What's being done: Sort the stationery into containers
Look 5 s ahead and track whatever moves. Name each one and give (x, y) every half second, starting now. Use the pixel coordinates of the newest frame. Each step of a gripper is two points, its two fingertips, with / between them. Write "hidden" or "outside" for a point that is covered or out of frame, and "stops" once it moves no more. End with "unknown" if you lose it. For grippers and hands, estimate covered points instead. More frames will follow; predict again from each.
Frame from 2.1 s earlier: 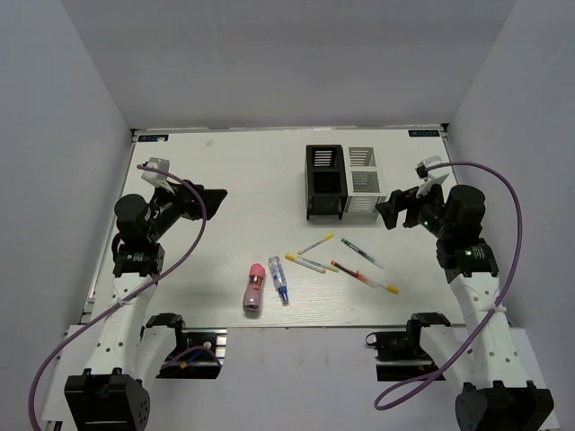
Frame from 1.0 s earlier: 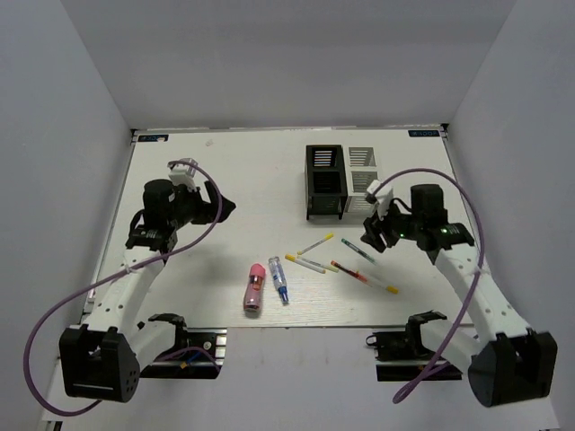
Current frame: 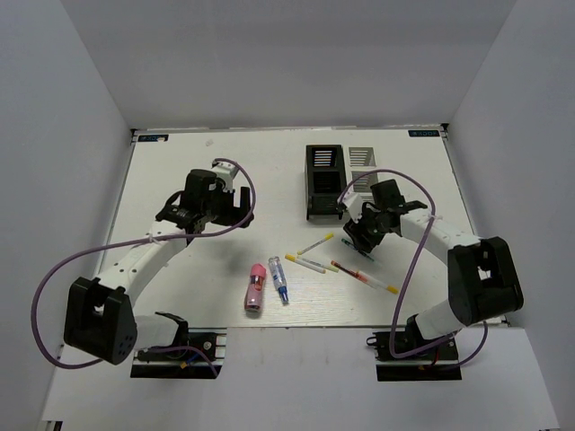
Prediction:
green pen: (362, 253) (362, 253) (362, 253) (358, 225) (351, 160) (352, 136) (351, 150) (360, 159) (356, 162) stops
robot's left gripper: (226, 211)/(252, 216) (229, 209)/(254, 215) (231, 210)/(256, 216) (240, 216)/(263, 221) (240, 216)/(264, 222) (241, 217)/(264, 222) (244, 218)/(266, 224) (294, 220)/(313, 235) (346, 253)/(351, 274) (346, 260)/(348, 274) (352, 264)/(352, 275)
robot's right gripper: (355, 248)/(363, 236) (351, 254)/(358, 244) (353, 246)/(353, 246) (344, 215)/(344, 215) (340, 156)/(340, 156) (349, 123)/(349, 123) (348, 132)/(354, 124) (367, 143)/(367, 143) (380, 191)/(383, 186) (388, 205)/(391, 200) (392, 211)/(394, 206)

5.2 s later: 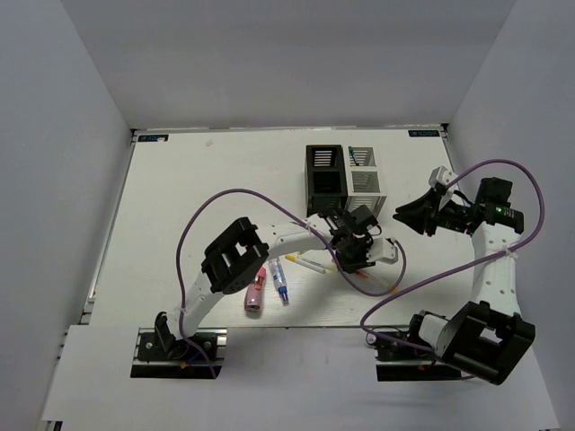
red pen: (357, 272) (355, 267) (363, 229) (371, 168) (369, 133) (362, 137) hidden hidden hidden hidden hidden
white marker with orange-yellow cap: (379, 279) (385, 268) (385, 268) (385, 268) (385, 268) (385, 268) (385, 268) (385, 268) (385, 268) (386, 265) (379, 232)
robot's left gripper: (352, 268)/(352, 273) (351, 271)/(351, 273) (360, 239)/(361, 240) (377, 159)/(378, 160) (366, 135)/(368, 135) (360, 134)/(366, 136) (346, 139)/(367, 147) (314, 148)/(341, 161) (271, 214)/(296, 228) (269, 215)/(295, 230) (272, 220)/(297, 235)
robot's right gripper: (393, 214)/(395, 209) (396, 219)/(399, 211) (403, 215)/(410, 204) (420, 189)/(436, 177) (421, 188)/(437, 178) (414, 199)/(437, 182) (406, 207)/(418, 196) (374, 243)/(384, 234) (376, 258)/(387, 250) (376, 253)/(378, 252) (366, 244)/(367, 242)

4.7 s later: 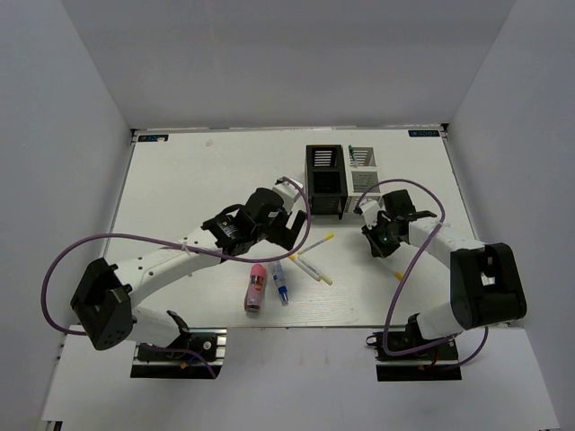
white marker with orange-yellow cap: (387, 264) (375, 214) (342, 157) (325, 146) (320, 161) stops
white marker with bright yellow cap: (315, 243) (315, 243) (315, 243) (315, 243) (315, 243) (315, 243) (315, 243) (315, 243) (319, 247) (332, 225) (340, 179)
robot's left gripper: (271, 217)/(296, 233) (272, 220)/(297, 236) (272, 222)/(297, 237) (272, 223)/(296, 239) (280, 226)/(303, 243) (309, 227)/(324, 242) (315, 235)/(325, 246) (321, 234)/(330, 246) (326, 246)/(327, 247) (341, 216)/(342, 218) (346, 167)/(348, 169)
robot's right gripper: (374, 254)/(375, 253) (357, 202)/(358, 200) (327, 145)/(328, 143) (311, 133)/(311, 132) (312, 139)/(315, 128) (349, 142)/(349, 142) (372, 194)/(374, 190) (374, 200)/(376, 196) (376, 205)/(378, 200) (374, 223)/(389, 198) (383, 214)/(389, 205)

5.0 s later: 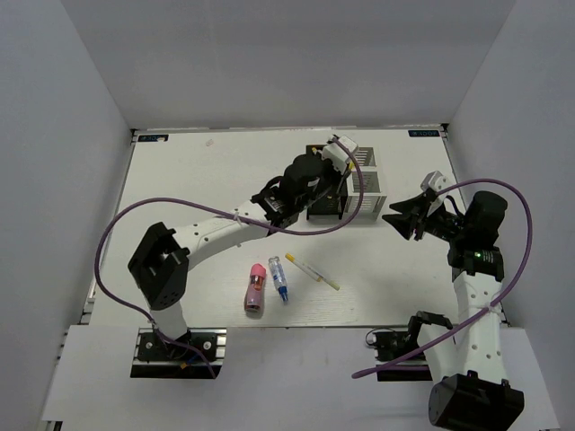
white marker with bright yellow cap: (340, 179) hidden hidden hidden (328, 163) stops
robot's left gripper: (346, 167)/(348, 169) (335, 131)/(337, 132) (325, 123)/(327, 123) (314, 132)/(336, 137) (295, 133)/(324, 141) (236, 199)/(266, 204) (230, 203)/(260, 209) (229, 206)/(259, 211) (229, 206)/(259, 212) (230, 206)/(260, 212) (247, 216)/(274, 223)
robot's right gripper: (383, 214)/(389, 205) (377, 225)/(393, 201) (375, 229)/(389, 206) (375, 229)/(381, 216) (338, 245)/(343, 229) (316, 268)/(324, 251) (312, 265)/(318, 252) (310, 260)/(317, 247) (309, 268)/(314, 256) (309, 268)/(313, 259) (313, 264)/(313, 264)

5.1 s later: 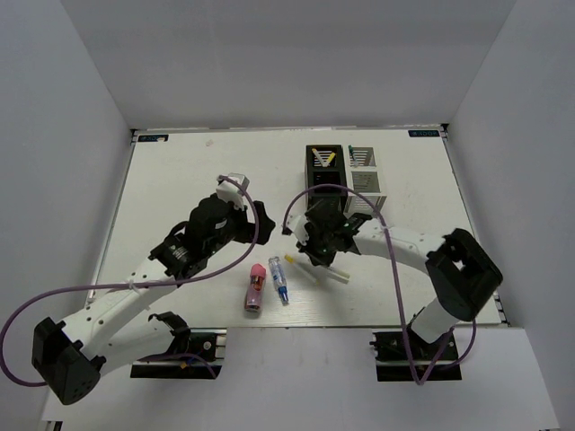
white marker with pale yellow cap: (329, 268) (323, 200) hidden (316, 141) (319, 153) (331, 161) stops
robot's left gripper: (246, 216)/(273, 222) (247, 217)/(274, 223) (248, 219)/(275, 226) (252, 222)/(278, 230) (273, 232)/(296, 239) (295, 250)/(321, 248) (305, 261)/(325, 252) (290, 267)/(308, 257) (292, 263)/(307, 253) (290, 264)/(304, 255) (291, 264)/(302, 258)
robot's right gripper: (314, 261)/(314, 261) (310, 182)/(311, 181) (308, 138)/(308, 136) (305, 135)/(305, 134) (312, 149)/(317, 137) (347, 136)/(347, 136) (376, 180)/(382, 175) (378, 200)/(384, 196) (383, 203)/(389, 198) (387, 204)/(393, 200) (388, 207)/(394, 203)

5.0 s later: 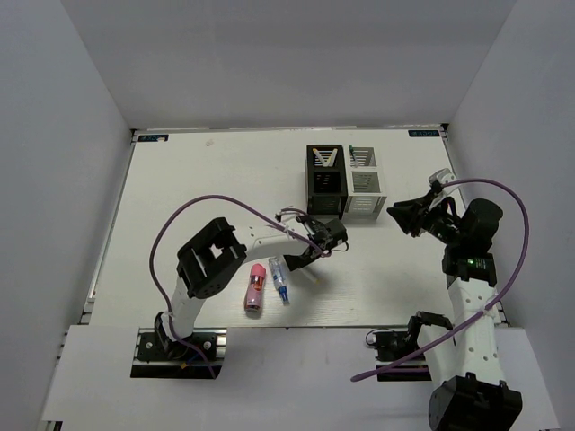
white marker with orange-yellow cap: (302, 269) (304, 268) (306, 264) (316, 232) (331, 161) hidden (318, 130) hidden (331, 161) stops
robot's left gripper: (291, 264)/(302, 258) (297, 262)/(300, 261) (301, 257)/(305, 257) (317, 218)/(321, 218) (329, 151)/(332, 152) (316, 130)/(319, 130) (317, 127)/(321, 127) (310, 136)/(331, 135) (289, 131)/(319, 134) (223, 200)/(254, 205) (198, 219)/(229, 223)
robot's right gripper: (388, 207)/(394, 203) (391, 208)/(396, 204) (393, 210)/(398, 206) (393, 211)/(398, 207) (392, 212)/(397, 208) (392, 214)/(397, 210) (391, 216)/(396, 212) (390, 218)/(397, 211) (371, 231)/(381, 215) (306, 263)/(314, 246) (276, 269)/(292, 252)

